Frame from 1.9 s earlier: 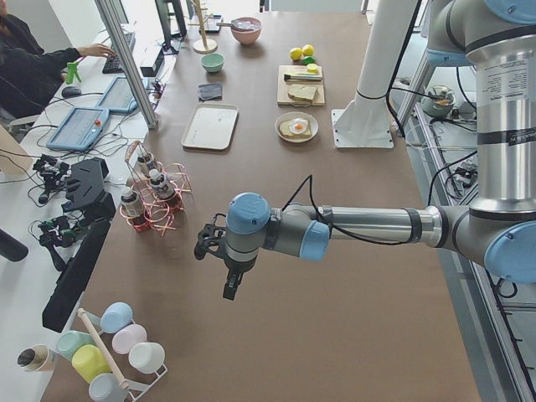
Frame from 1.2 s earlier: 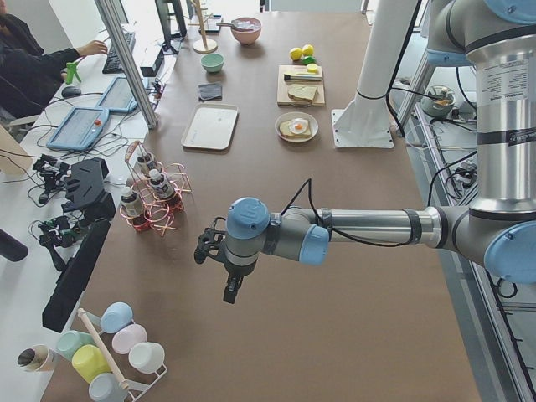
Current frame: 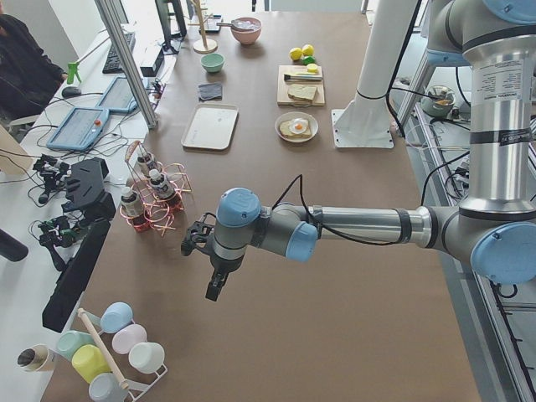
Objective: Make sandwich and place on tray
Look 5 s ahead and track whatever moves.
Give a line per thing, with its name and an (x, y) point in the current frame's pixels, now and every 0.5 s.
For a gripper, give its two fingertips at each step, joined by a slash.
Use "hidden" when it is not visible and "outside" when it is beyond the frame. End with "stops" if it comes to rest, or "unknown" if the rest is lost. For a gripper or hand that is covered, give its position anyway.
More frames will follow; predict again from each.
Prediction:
robot's left gripper: (214, 297)/(227, 269) (220, 304)/(232, 275) (228, 308)/(239, 279) (230, 309)/(241, 281) (232, 310)/(243, 281) (230, 307)/(241, 278) (228, 304)/(240, 275) (220, 289)/(232, 261) (210, 244)/(222, 219) (222, 200)/(229, 177) (243, 180)/(246, 158)
robot's right gripper: (254, 11)/(254, 6) (252, 14)/(252, 9) (252, 16)/(251, 10) (251, 16)/(250, 10) (250, 16)/(249, 10) (250, 15)/(249, 9) (249, 15)/(248, 8) (247, 16)/(246, 10) (245, 27)/(243, 21) (250, 40)/(249, 37) (268, 51)/(267, 49)

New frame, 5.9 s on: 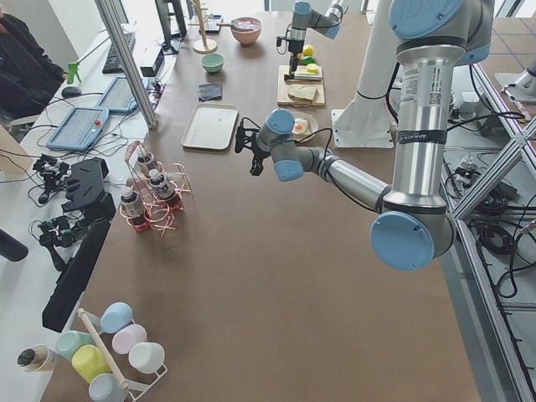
plain bread slice: (302, 93) (302, 93) (302, 93) (302, 93) (302, 93) (300, 91) (292, 87) (290, 94) (293, 110) (295, 119) (296, 123)
robot's right gripper: (292, 79)/(291, 75) (300, 84)/(299, 80) (303, 85)/(301, 81) (302, 87)/(301, 84) (303, 89)/(302, 85) (301, 87)/(301, 86) (294, 78)/(294, 78) (285, 90)/(285, 90) (289, 106)/(288, 106) (293, 112)/(293, 111) (293, 115)/(293, 115)

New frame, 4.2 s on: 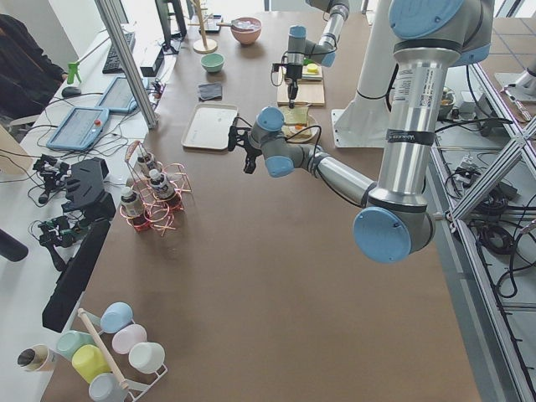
plain bread slice: (294, 116) (295, 120) (296, 123) (296, 123) (296, 123) (296, 123) (296, 123) (295, 123) (294, 123) (293, 123) (282, 116)
round white plate: (296, 127) (296, 127) (296, 127) (296, 127) (296, 127) (296, 127) (296, 127) (296, 127) (295, 127) (294, 127) (284, 120)
bread slice with fried egg: (296, 128) (296, 128) (296, 128) (296, 128) (296, 128) (296, 128) (296, 128) (295, 128) (294, 128) (294, 128) (283, 121)
robot's left gripper: (245, 171)/(247, 151) (245, 171)/(247, 151) (245, 171)/(247, 151) (244, 167)/(246, 147) (251, 155)/(251, 135) (273, 145)/(272, 126) (288, 142)/(287, 127) (295, 148)/(295, 135) (298, 144)/(298, 139) (295, 143)/(295, 142) (286, 137)/(286, 136)
robot's right gripper: (291, 109)/(290, 109) (293, 113)/(293, 113) (293, 115)/(291, 114) (288, 105)/(285, 103) (273, 90)/(272, 88) (259, 77)/(260, 74) stops

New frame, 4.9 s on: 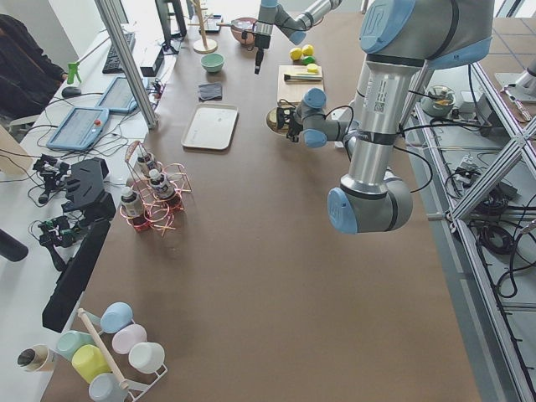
plain bread slice: (286, 116) (258, 113) (231, 109) (214, 114) (204, 118) stops
round white plate: (287, 121) (260, 116) (233, 112) (217, 117) (207, 122) stops
bread slice with fried egg: (286, 121) (259, 117) (232, 113) (216, 118) (206, 123) stops
robot's left gripper: (288, 138)/(288, 138) (268, 131)/(268, 130) (242, 126)/(242, 126) (223, 134)/(222, 133) (216, 136)/(216, 135) (218, 139)/(216, 132) (216, 145)/(211, 128) (217, 141)/(212, 123) (230, 138)/(225, 119) (230, 150)/(226, 131) (211, 183)/(214, 163)
robot's right gripper: (256, 75)/(258, 72) (257, 74)/(258, 72) (257, 74)/(258, 71) (256, 74)/(258, 71) (255, 74)/(256, 71) (254, 74)/(256, 71) (253, 73)/(255, 71) (250, 70)/(252, 68) (246, 60)/(248, 58) (247, 43)/(250, 38) (255, 19)/(254, 10)

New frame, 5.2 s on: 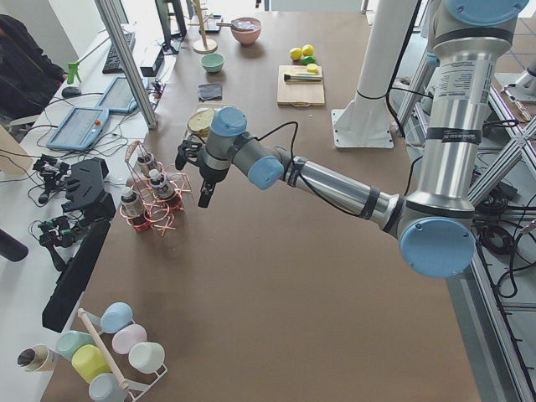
robot's left gripper: (202, 205)/(209, 183) (199, 247)/(211, 220) (218, 281)/(229, 251) (224, 285)/(232, 254) (222, 282)/(229, 250) stops
robot's right gripper: (258, 8)/outside (262, 6)/outside (265, 10)/(263, 4) stops

